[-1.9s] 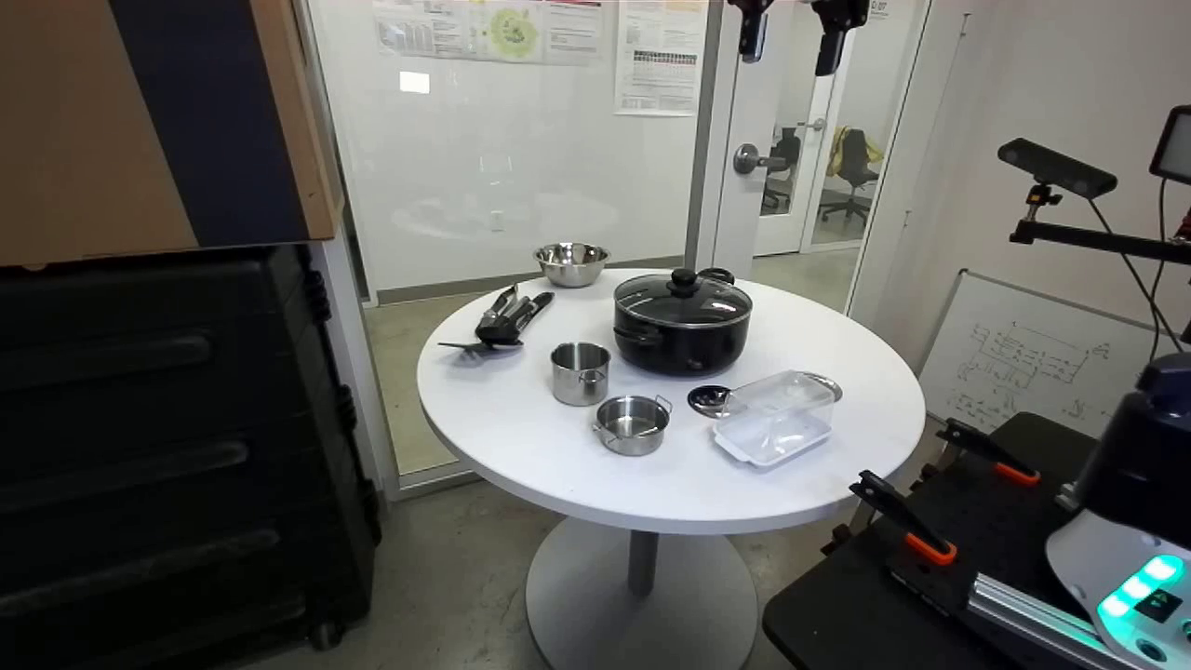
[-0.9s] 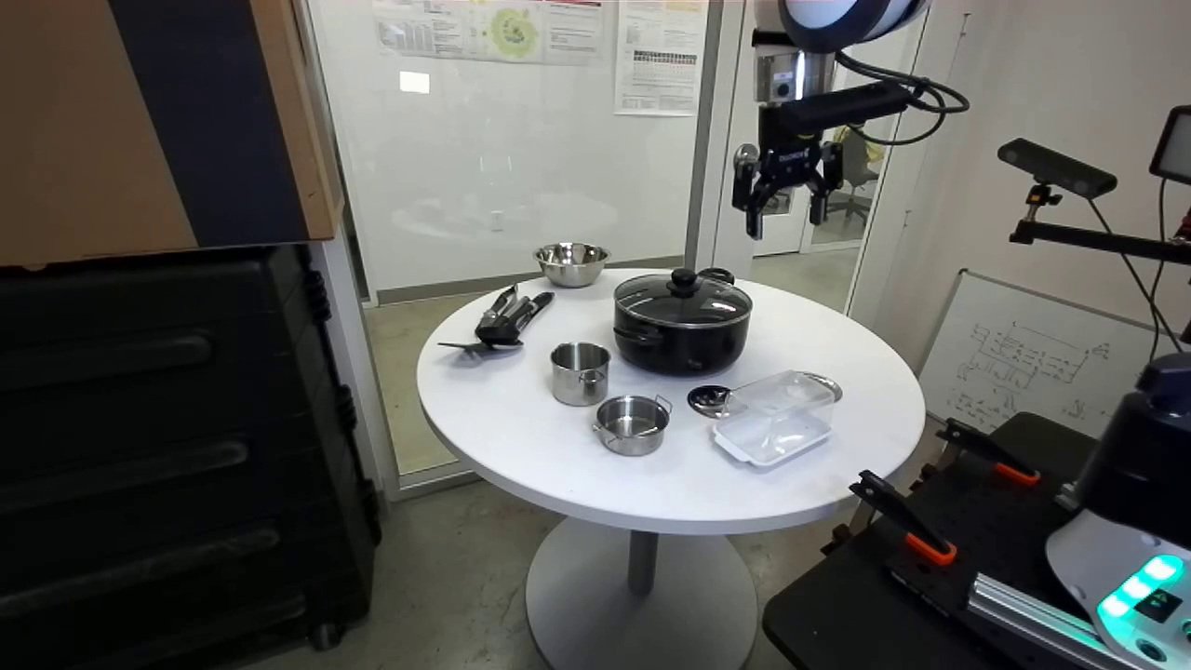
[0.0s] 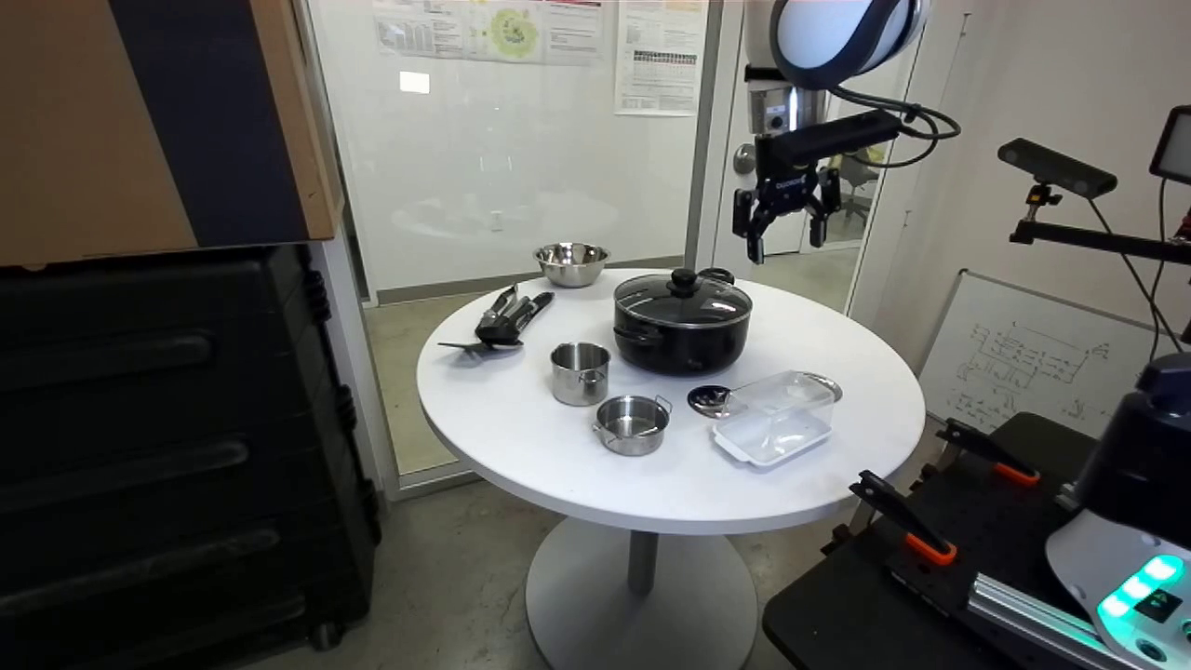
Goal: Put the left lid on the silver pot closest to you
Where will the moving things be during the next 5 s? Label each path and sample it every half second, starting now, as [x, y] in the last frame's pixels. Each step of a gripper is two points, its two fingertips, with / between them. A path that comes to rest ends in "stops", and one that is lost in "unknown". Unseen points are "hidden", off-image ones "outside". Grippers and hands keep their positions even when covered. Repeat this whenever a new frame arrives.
gripper: [813, 245]/[759, 261] [802, 290]/[754, 310] [785, 327]/[741, 350] [764, 352]/[719, 375] [749, 361]/[703, 383] [739, 370]/[691, 387] [746, 377]/[698, 393] [745, 379]/[699, 394] [747, 384]/[701, 399] [740, 387]/[700, 400] [732, 387]/[704, 396]

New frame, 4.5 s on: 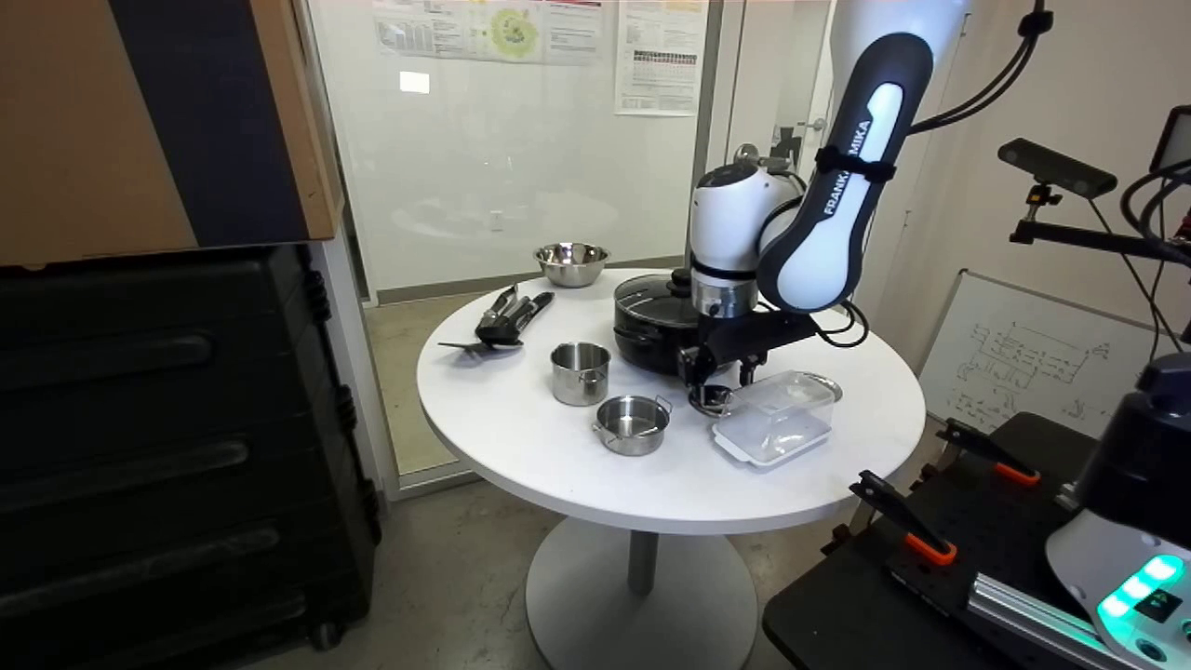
small silver lid: [715, 400] [720, 397] [719, 395] [719, 393] [721, 375] [718, 357] [697, 366] [676, 374] [656, 392] [636, 412] [631, 413]
gripper: [741, 387]/[700, 400] [732, 388]/[704, 397] [727, 389]/[716, 392] [728, 390]/[717, 393] [732, 364]/[721, 367] [727, 346]/[716, 349] [707, 350]/[696, 353] [682, 362]/[670, 366] [653, 386]/[642, 391] [639, 399]/[628, 404] [632, 401]/[621, 407]

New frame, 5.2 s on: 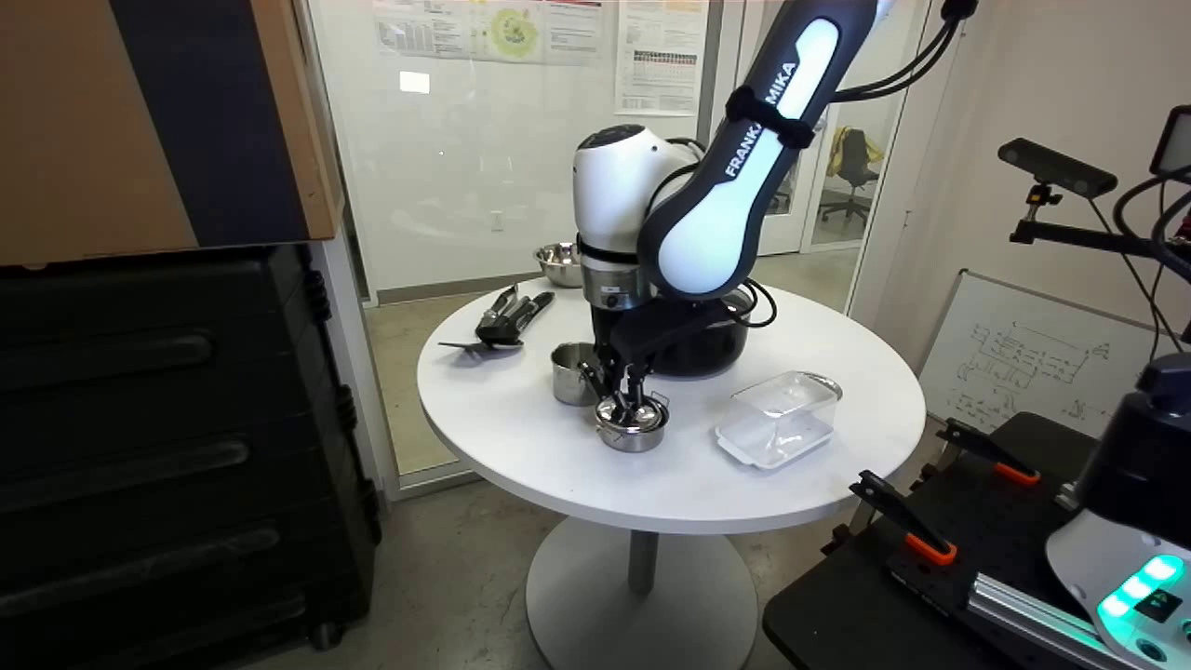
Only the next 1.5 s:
gripper: [631, 401]/[620, 407] [632, 401]/[621, 406] [639, 398]/[621, 407] [655, 380]/[608, 399]

